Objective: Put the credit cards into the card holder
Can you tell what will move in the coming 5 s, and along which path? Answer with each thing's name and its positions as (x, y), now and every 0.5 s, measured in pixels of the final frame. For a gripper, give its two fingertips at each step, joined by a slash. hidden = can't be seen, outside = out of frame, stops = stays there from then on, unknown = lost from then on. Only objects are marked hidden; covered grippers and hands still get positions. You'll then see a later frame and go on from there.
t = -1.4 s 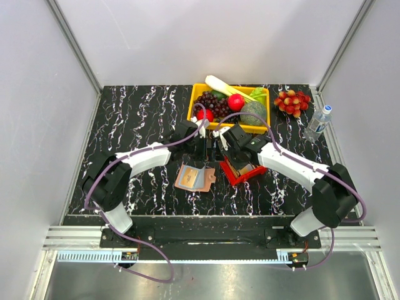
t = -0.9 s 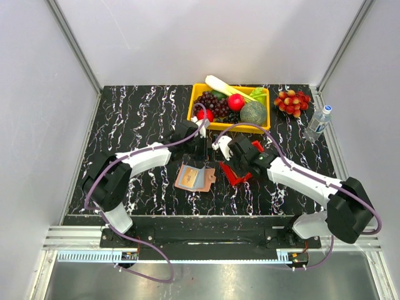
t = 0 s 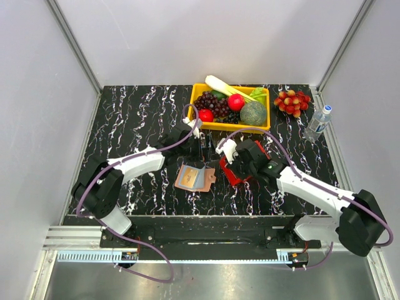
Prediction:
gold credit card with black stripe: hidden hidden hidden hidden (212, 152) (211, 153) (210, 153) (208, 147) (207, 141) (208, 140) (207, 144)
robot's left gripper: (204, 158)/(220, 158) (204, 158)/(220, 158) (204, 158)/(220, 158) (203, 152)/(219, 152) (188, 134)/(199, 142) (199, 147)/(203, 156) (208, 157)/(208, 157) (206, 150)/(206, 150) (205, 141)/(205, 141) stops
robot's right gripper: (234, 169)/(234, 169) (238, 164)/(238, 164) (242, 159)/(242, 159) (238, 149)/(238, 149) (228, 142)/(228, 142) (219, 153)/(219, 153) (219, 153)/(219, 153) (222, 154)/(230, 153) (216, 141)/(220, 141) (213, 142)/(214, 143) (212, 141)/(213, 142)

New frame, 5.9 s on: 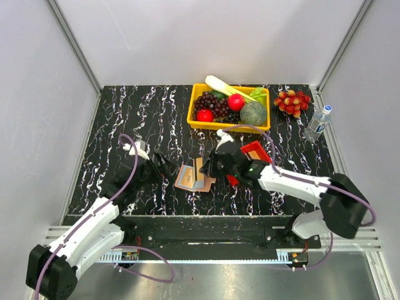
gold credit card with black stripe: (198, 169) (207, 172) (211, 177) (210, 177) (210, 177) (210, 177) (210, 177) (210, 177) (210, 177) (217, 172) (211, 177)
robot's left gripper: (160, 172)/(176, 165) (162, 181)/(178, 175) (169, 177)/(184, 173) (176, 176)/(186, 173) (187, 172)/(187, 172) (188, 172)/(190, 172) (189, 172)/(190, 172) (190, 172)/(191, 172) (192, 173)/(193, 173) (188, 174)/(188, 174) (182, 176)/(182, 176)
robot's right gripper: (201, 170)/(201, 170) (209, 173)/(209, 173) (213, 178)/(213, 178) (212, 178)/(212, 178) (212, 178)/(212, 178) (212, 178)/(212, 178) (212, 178)/(212, 178) (212, 178)/(212, 178) (213, 178)/(213, 178) (219, 174)/(219, 174) (210, 172)/(210, 172)

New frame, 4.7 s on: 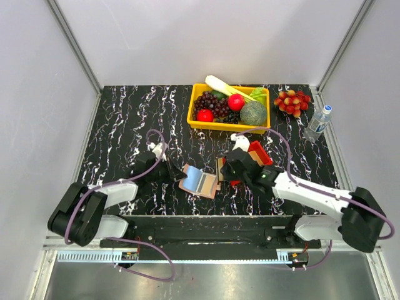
gold credit card with black stripe: (221, 169) (206, 181) (200, 184) (199, 185) (199, 185) (199, 185) (199, 183) (200, 187) (196, 186) (198, 184) (194, 184)
robot's left gripper: (186, 176)/(186, 176) (180, 179)/(180, 179) (177, 184)/(180, 183) (176, 185)/(177, 185) stops
robot's right gripper: (222, 170)/(222, 170) (208, 180)/(208, 180) (200, 183)/(200, 183) (201, 186)/(201, 186) (201, 186)/(201, 186) (203, 184)/(203, 184) (202, 183)/(202, 183) (203, 187)/(203, 187) (199, 187)/(199, 187) (203, 185)/(203, 185) (199, 186)/(199, 186)

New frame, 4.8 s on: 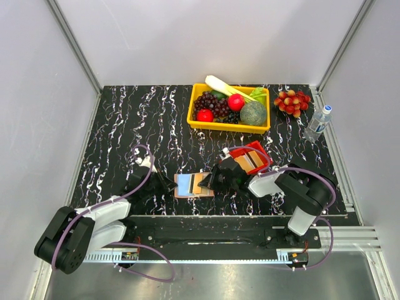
gold credit card with black stripe: (196, 184) (192, 185) (190, 186) (190, 186) (189, 186) (187, 186) stops
robot's right gripper: (200, 185)/(200, 185) (199, 188)/(199, 188) (193, 187)/(193, 187) (198, 186)/(202, 188) (196, 188)/(196, 188) (193, 188)/(193, 188) (200, 173)/(206, 173) (230, 166)/(240, 166) (228, 169)/(236, 168) (232, 168)/(232, 168) (234, 160)/(234, 160)

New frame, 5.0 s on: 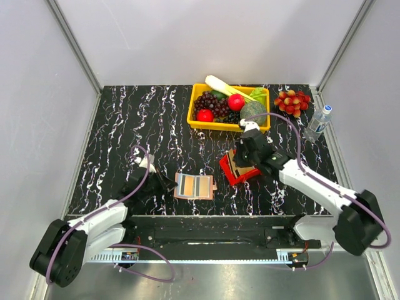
gold credit card with black stripe: (186, 186) (188, 183) (190, 183) (190, 183) (192, 184) (191, 184) (192, 184) (194, 184) hidden hidden hidden
gold credit card with black stripe: (234, 162) (215, 173) (205, 179) (203, 180) (202, 180) (202, 180) (202, 180) (202, 180) (202, 180) (210, 166) (206, 178)
robot's left gripper: (176, 184)/(177, 184) (179, 178)/(179, 178) (181, 180)/(182, 180) (181, 178)/(185, 176) (184, 180)/(185, 180) (184, 181)/(187, 179) (185, 181)/(187, 180) (187, 181)/(188, 181) (190, 180)/(190, 180) (182, 184)/(182, 184) (180, 185)/(181, 185)
robot's right gripper: (234, 159)/(234, 159) (214, 173)/(214, 173) (207, 176)/(207, 176) (205, 178)/(205, 178) (205, 178)/(205, 178) (205, 178)/(205, 178) (205, 178)/(205, 178) (205, 178)/(205, 178) (206, 178)/(206, 178) (215, 164)/(215, 164) (208, 174)/(208, 174)

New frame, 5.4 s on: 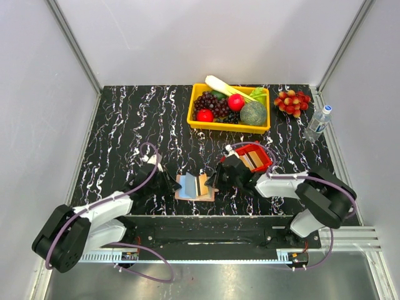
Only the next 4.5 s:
gold credit card with black stripe: (202, 184) (201, 184) (200, 184) (200, 185) (199, 185) (196, 186) (193, 187) stops
robot's right gripper: (206, 183)/(206, 183) (203, 182)/(203, 182) (203, 183)/(203, 183) (204, 184)/(204, 184) (202, 185)/(202, 185) (196, 187)/(196, 187) (196, 187)/(200, 188) (194, 189)/(197, 189) (193, 190)/(195, 190) (197, 181)/(203, 180)

